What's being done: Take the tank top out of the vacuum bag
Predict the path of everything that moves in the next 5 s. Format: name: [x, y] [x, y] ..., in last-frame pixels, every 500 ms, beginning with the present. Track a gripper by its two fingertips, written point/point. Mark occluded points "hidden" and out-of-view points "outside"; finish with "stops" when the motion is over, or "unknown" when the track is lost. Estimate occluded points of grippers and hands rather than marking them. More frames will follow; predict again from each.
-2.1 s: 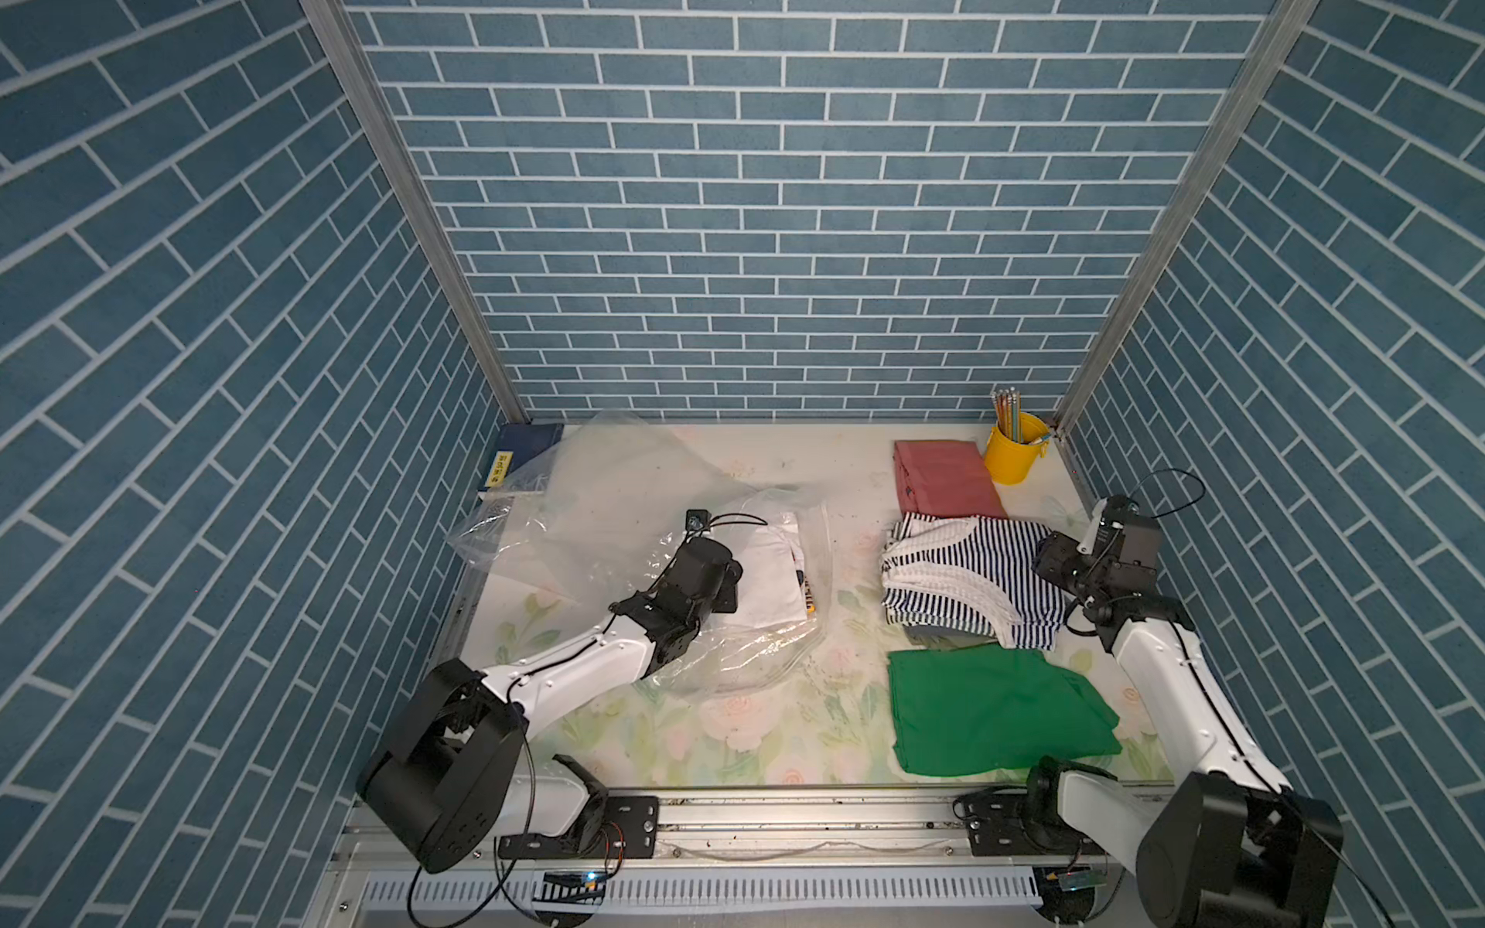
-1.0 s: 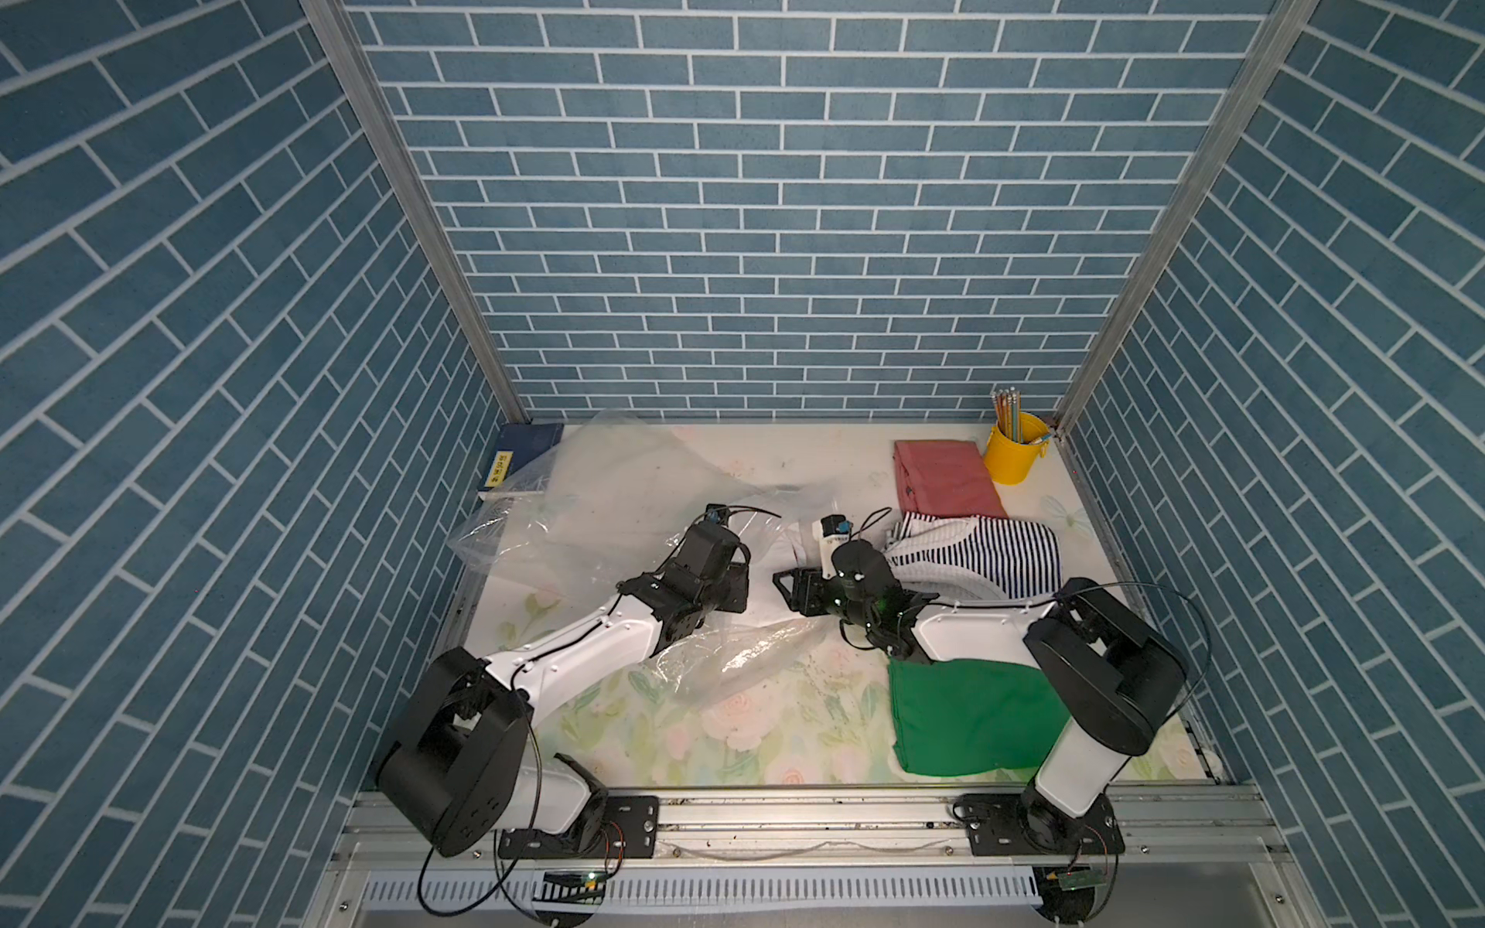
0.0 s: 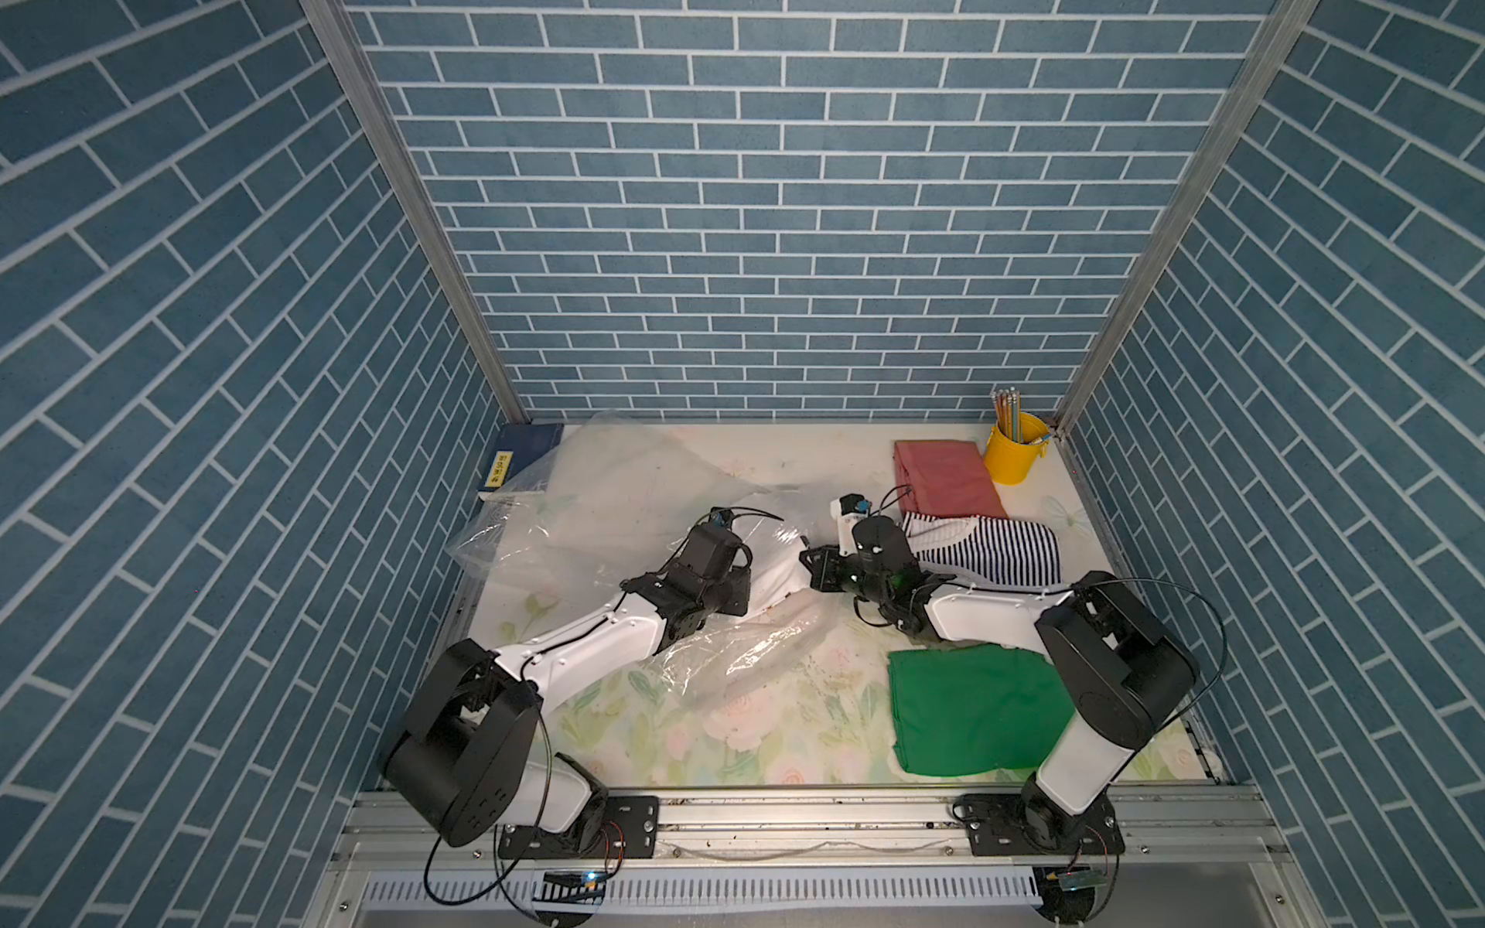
white tank top: [759, 571] [756, 574] [758, 574] [785, 583] [805, 598] [806, 603] [805, 603] [800, 601] [791, 601] stops
robot's right gripper: [804, 556]/[805, 557] [793, 589]/[820, 592] [795, 595]/[796, 595] [831, 558]/[833, 558] [853, 589]/[882, 594] [849, 617]/[877, 629] [866, 610]/[894, 626] [836, 626]/[859, 637] [814, 607]/[828, 614] [803, 620]/[826, 629] [787, 617]/[810, 626]

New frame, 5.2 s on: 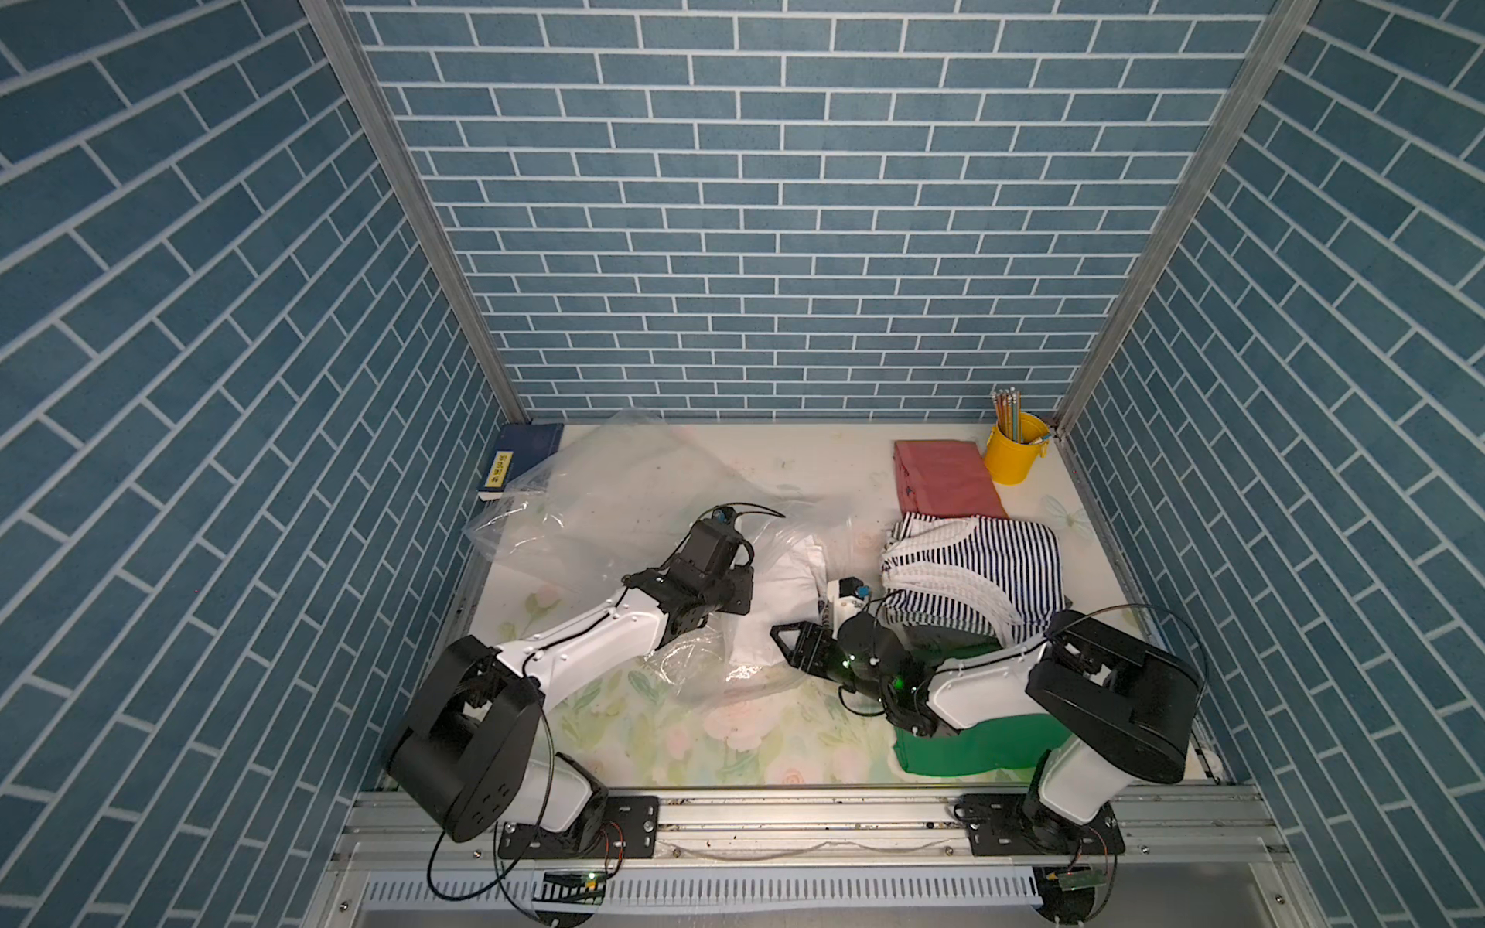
white tank top: [777, 601] [777, 601] [803, 596] [799, 600] [825, 590] [845, 566] [868, 545] [890, 540] [931, 524] [911, 524] [930, 543]
clear plastic vacuum bag: [668, 552] [668, 552] [673, 552] [671, 552] [674, 552] [673, 552] [669, 551] [667, 549] [638, 543] stops
robot's left gripper: [739, 580]/[741, 580] [737, 577]/[739, 577] [738, 576]/[739, 576] [738, 576]/[739, 576] [737, 576]/[739, 576] [738, 575]/[740, 575] [738, 575]/[740, 575] [738, 572]/[739, 573] [695, 562]/[696, 562] stops
robot's right gripper: [775, 632]/[798, 640] [796, 635]/[798, 636] [831, 603]/[849, 615] [802, 635]/[823, 647] [832, 616]/[834, 617] [882, 560]/[884, 561] [905, 528]/[908, 529] [940, 525]/[943, 525] [955, 516]/[958, 517] [945, 513]/[947, 513] [956, 527]/[958, 527]

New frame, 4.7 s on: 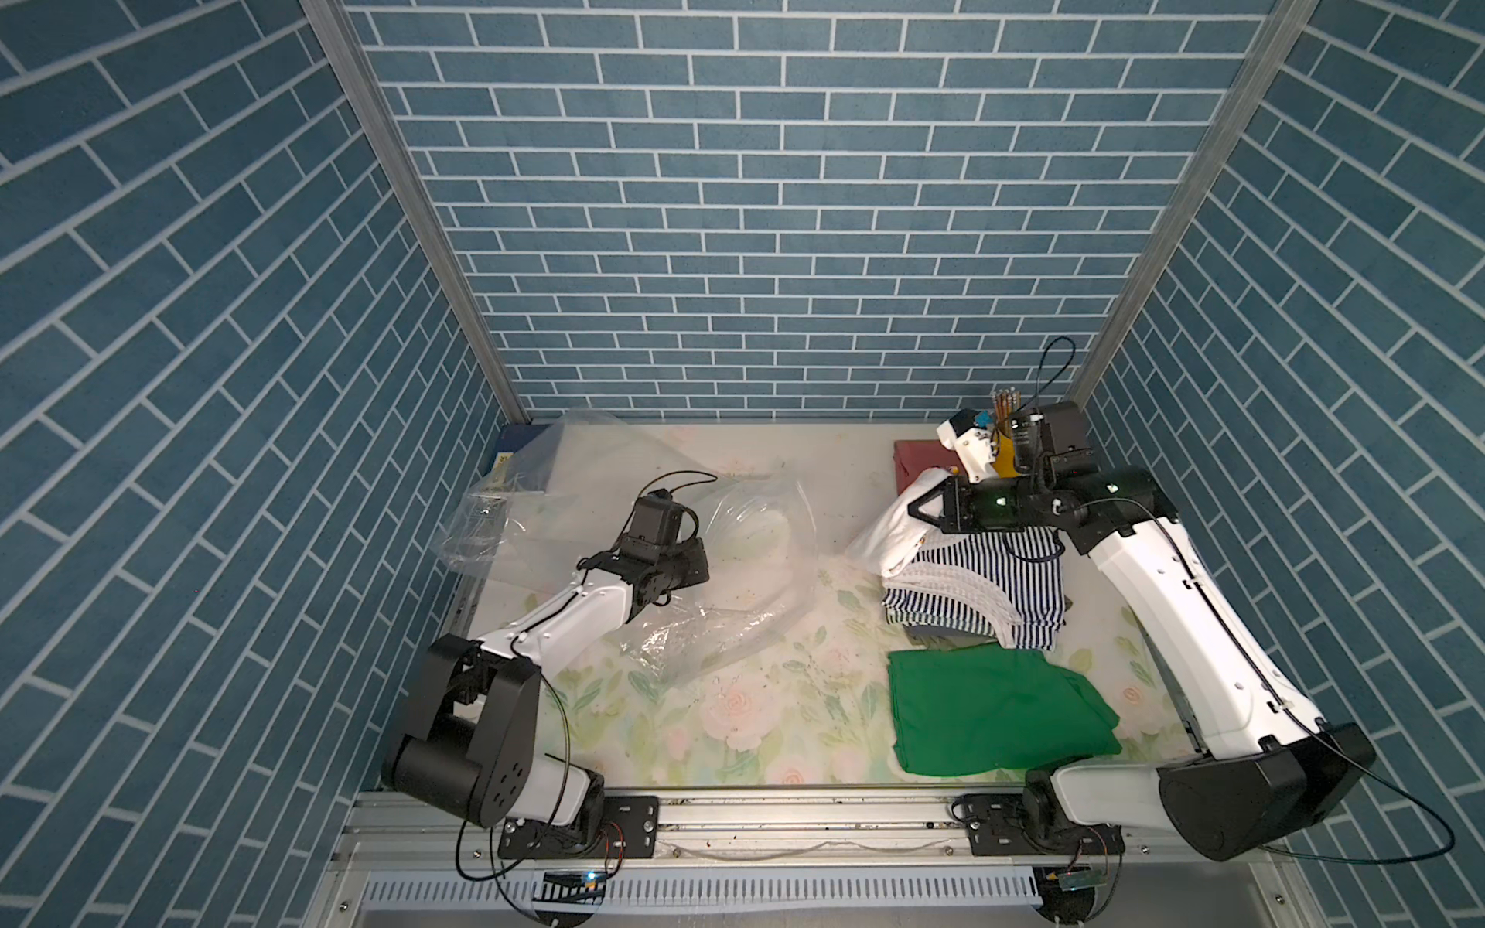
white tank top: [903, 524] [948, 555] [967, 568] [971, 571] [974, 568] [974, 568] [974, 568] [977, 568] [965, 539] [922, 484] [903, 477]
robot's right gripper: [915, 509]/[917, 509] [1002, 556]/[1005, 557] [1018, 565]/[1082, 583] [998, 606]/[1041, 640] [979, 623]/[1007, 660] [989, 611]/[1001, 632] [991, 605]/[1003, 627] [997, 614]/[1002, 624] [1021, 536]/[1023, 538] [966, 437]/[968, 438] [942, 472]/[944, 472]

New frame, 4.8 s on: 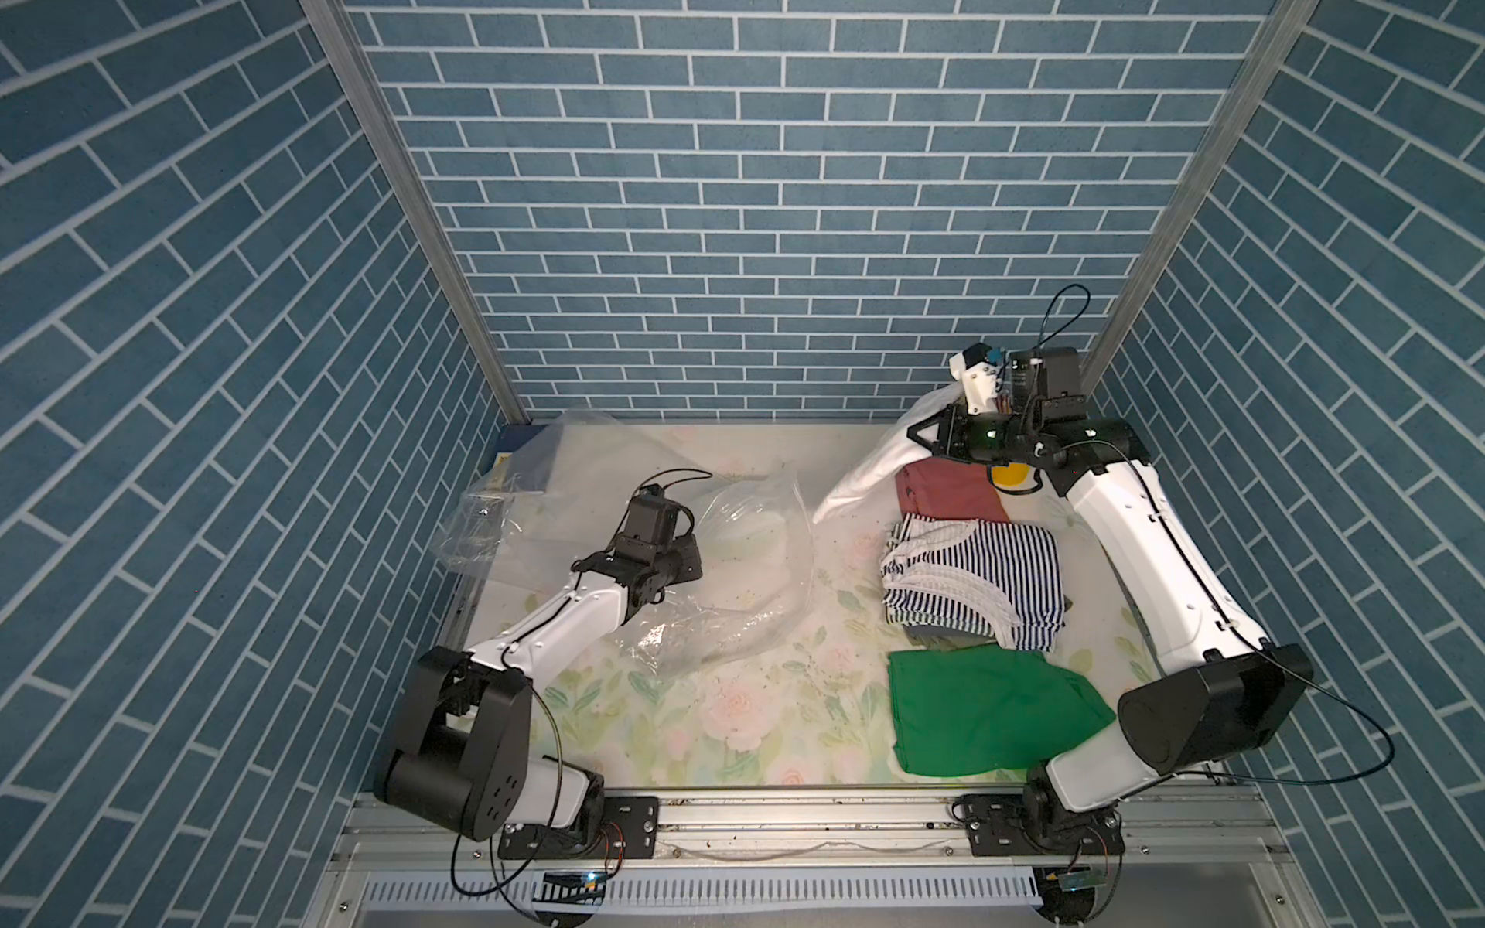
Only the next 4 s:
white tank top: [889, 455] [920, 502] [952, 549] [961, 561] stops
robot's left gripper: [685, 555]/[686, 554] [682, 554]/[684, 554] [682, 554]/[684, 554] [690, 547]/[692, 547] [709, 528]/[739, 521] [647, 494]/[705, 485] [571, 556]/[635, 545] [569, 561]/[631, 554] [574, 546]/[633, 541]
robot's right gripper: [915, 432]/[917, 432] [992, 527]/[994, 528] [1026, 579]/[1034, 582] [1009, 527]/[1056, 541] [964, 560]/[1003, 575] [980, 507]/[1032, 521] [993, 534]/[1053, 545] [1003, 551]/[1065, 563] [993, 538]/[1053, 546]

